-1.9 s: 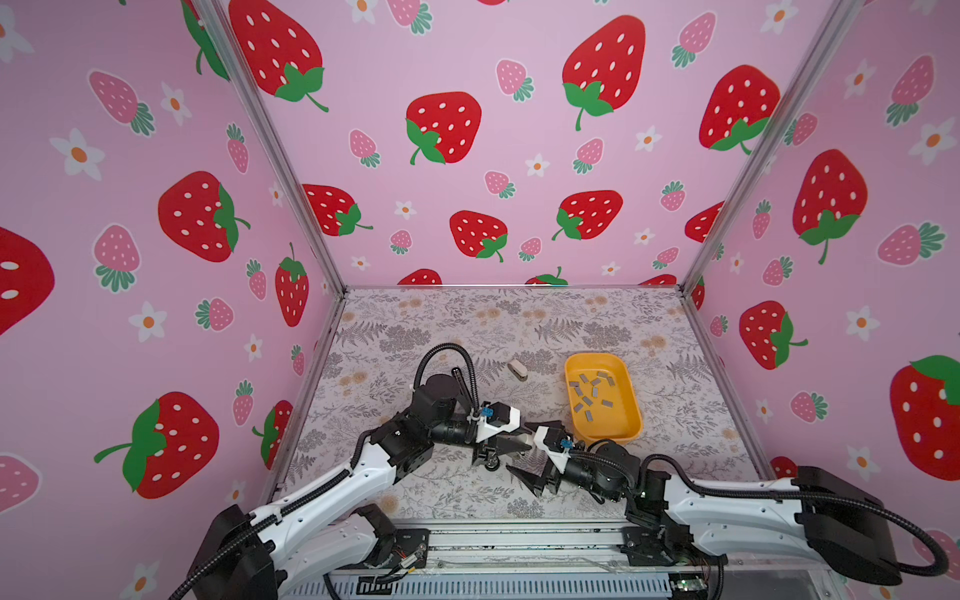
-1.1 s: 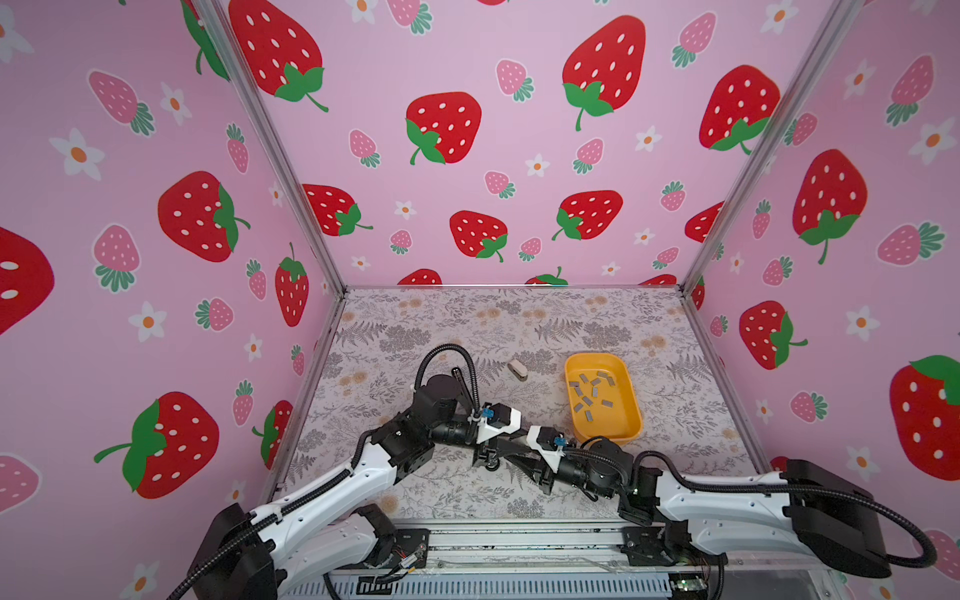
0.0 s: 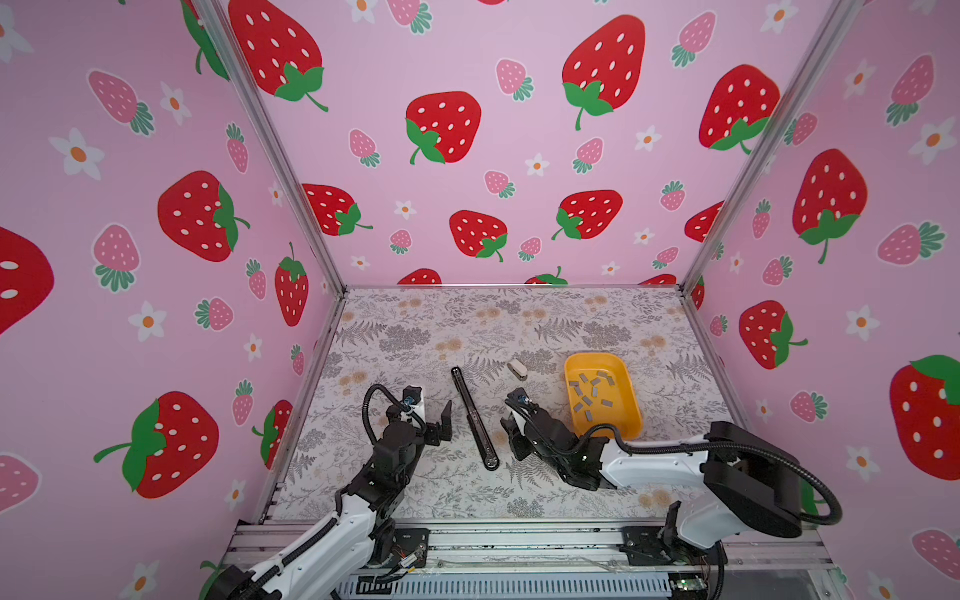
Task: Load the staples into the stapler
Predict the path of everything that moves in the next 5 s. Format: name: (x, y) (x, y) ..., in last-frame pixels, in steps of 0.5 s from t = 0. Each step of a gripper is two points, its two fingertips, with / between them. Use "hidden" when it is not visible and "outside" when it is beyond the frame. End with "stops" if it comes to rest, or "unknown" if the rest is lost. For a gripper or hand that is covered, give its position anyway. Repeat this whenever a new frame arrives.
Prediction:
left gripper: (425, 400)/(450, 400) (426, 394)/(450, 394) (425, 393)/(449, 391) (425, 393)/(449, 391) (425, 394)/(450, 392) (429, 393)/(454, 392) (447, 385)/(468, 387) (479, 372)/(495, 377) (511, 358)/(522, 368) (520, 364)/(526, 380) (519, 363)/(525, 380)
right gripper: (501, 421)/(513, 418) (495, 420)/(506, 415) (494, 415)/(504, 411) (493, 414)/(505, 410) (507, 396)/(524, 392) (558, 366)/(579, 364) (599, 369)/(621, 369) stops

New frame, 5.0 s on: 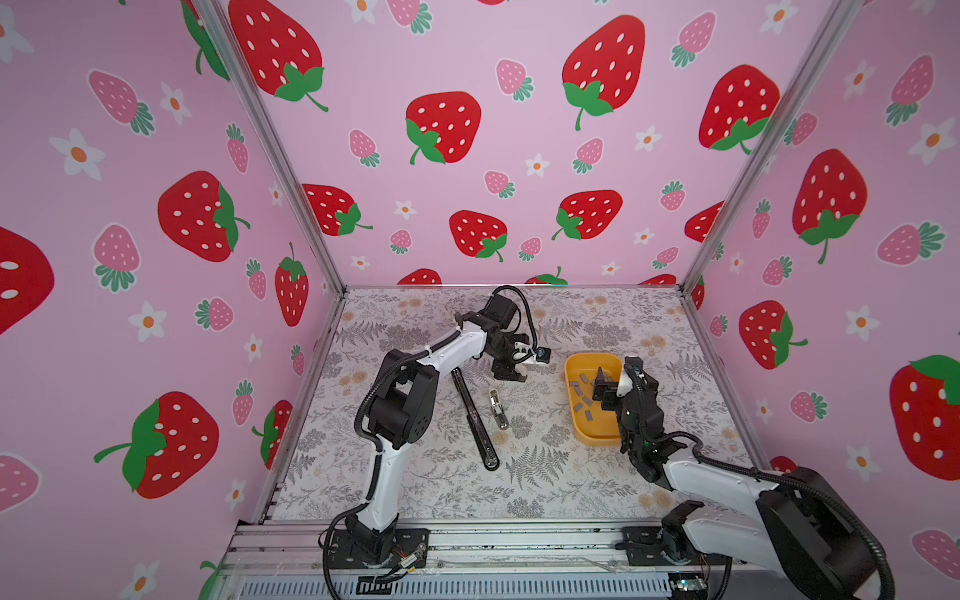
small beige stapler: (518, 367) (518, 367) (518, 367) (518, 367) (518, 367) hidden hidden hidden hidden hidden (537, 390)
left gripper: (519, 363)/(525, 379) (516, 361)/(523, 382) (515, 362)/(523, 382) (515, 363)/(522, 380) (518, 365)/(523, 378) (525, 369)/(530, 378) (536, 381)/(537, 393) (544, 387)/(541, 397) stops
right gripper: (600, 367)/(622, 367) (598, 366)/(621, 366) (598, 366)/(621, 366) (598, 366)/(621, 366) (597, 365)/(620, 365) (598, 366)/(621, 366) (578, 396)/(579, 376) (567, 404)/(563, 382) (555, 400)/(555, 384) (548, 397)/(551, 385) (544, 396)/(548, 387)

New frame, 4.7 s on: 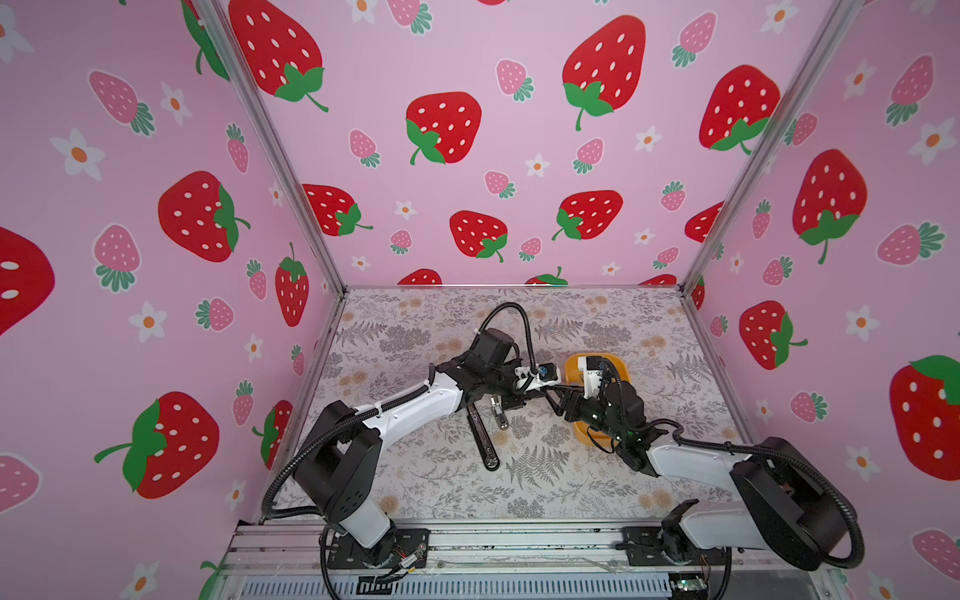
right gripper: (546, 396)/(549, 385) (543, 397)/(547, 388) (540, 397)/(546, 391) (537, 396)/(541, 387) (532, 395)/(535, 386) (527, 398)/(533, 390) (538, 394)/(545, 385) (545, 387)/(553, 379) (535, 391)/(542, 382) (527, 398)/(537, 388) (535, 408)/(554, 388)

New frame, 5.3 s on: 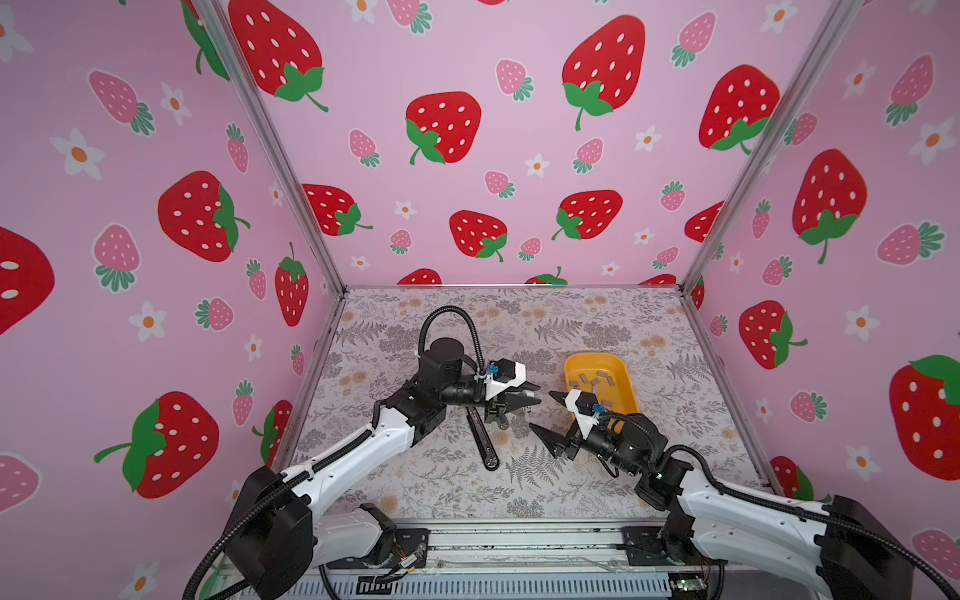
small beige stapler: (528, 396) (527, 404) (525, 405) (522, 404) (529, 408) hidden hidden hidden hidden (521, 420) (521, 420)
left gripper: (540, 387)/(542, 400) (540, 397)/(540, 410) (539, 394)/(537, 412) (534, 383)/(531, 411) (484, 373)/(507, 396) (448, 380)/(478, 392) (422, 397)/(446, 394) (422, 396)/(446, 393) (424, 394)/(448, 391) (426, 393)/(450, 391) (430, 398)/(456, 396)
right gripper: (530, 424)/(549, 393) (516, 426)/(534, 399) (511, 423)/(525, 402) (510, 418)/(520, 405) (515, 416)/(529, 405) (515, 419)/(529, 410) (511, 424)/(523, 418) (511, 424)/(524, 419) (514, 419)/(529, 415) (519, 406)/(538, 402) (564, 399)/(580, 395)

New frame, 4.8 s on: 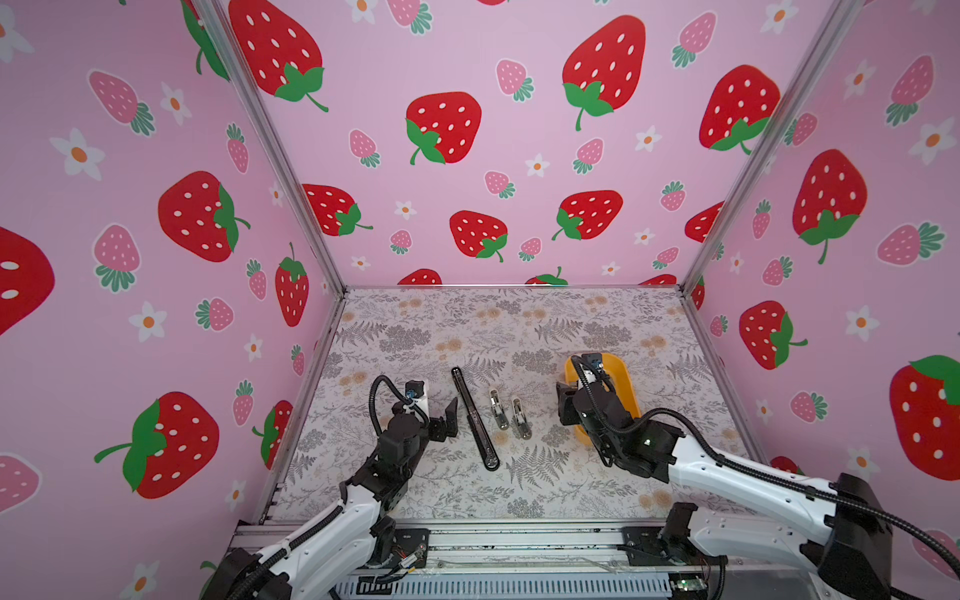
yellow tray of staples: (603, 396) (602, 398) (595, 409) (589, 423) (583, 435) stops
right gripper: (558, 384)/(578, 379) (570, 415)/(584, 412) (570, 447)/(581, 444) (569, 441)/(581, 438) (568, 434)/(580, 431) (567, 428)/(578, 425) (566, 423)/(576, 420) stops

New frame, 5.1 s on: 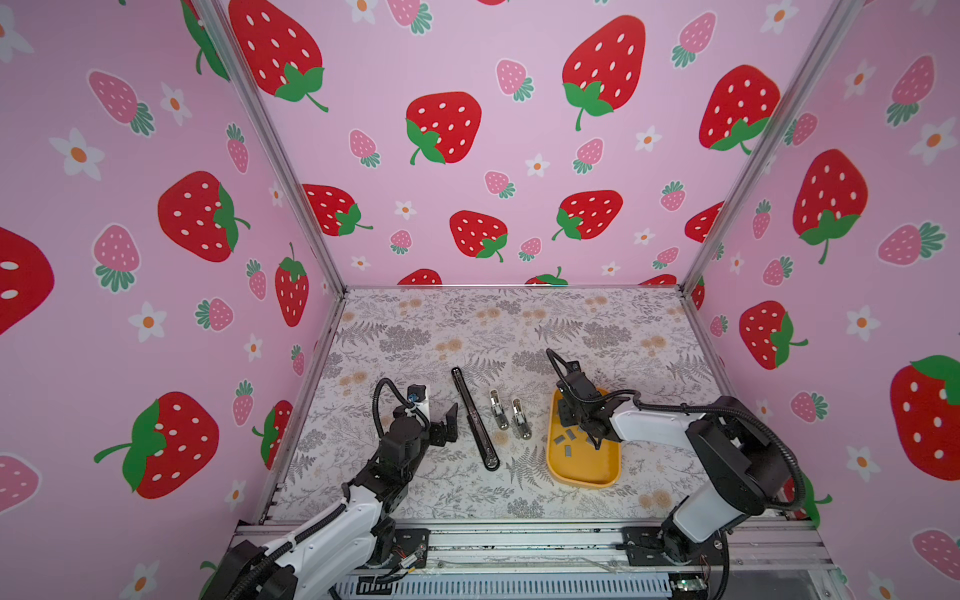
left gripper: (432, 403)/(456, 402) (432, 403)/(456, 402) (432, 403)/(456, 402) (432, 403)/(456, 402) (430, 400)/(454, 399) (423, 395)/(449, 394) (411, 394)/(438, 392) stops
right gripper: (562, 424)/(571, 421) (566, 426)/(571, 424) (564, 426)/(570, 424) (566, 425)/(572, 423) (560, 430)/(566, 429) (510, 446)/(516, 445) (486, 451)/(492, 450) (478, 451)/(484, 450) stops

